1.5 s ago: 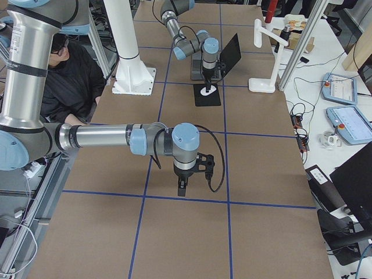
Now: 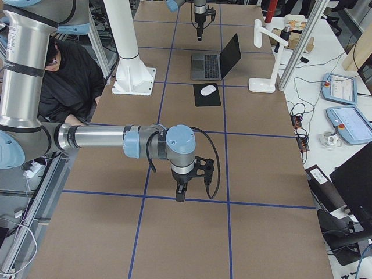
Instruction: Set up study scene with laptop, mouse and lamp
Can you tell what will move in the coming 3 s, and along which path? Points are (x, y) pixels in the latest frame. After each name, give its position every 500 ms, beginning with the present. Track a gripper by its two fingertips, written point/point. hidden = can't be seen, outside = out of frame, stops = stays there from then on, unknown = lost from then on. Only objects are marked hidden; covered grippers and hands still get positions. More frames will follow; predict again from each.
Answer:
robot's left gripper: (200, 33)/(198, 40) (211, 11)/(208, 18) outside/(211, 0) outside outside stops

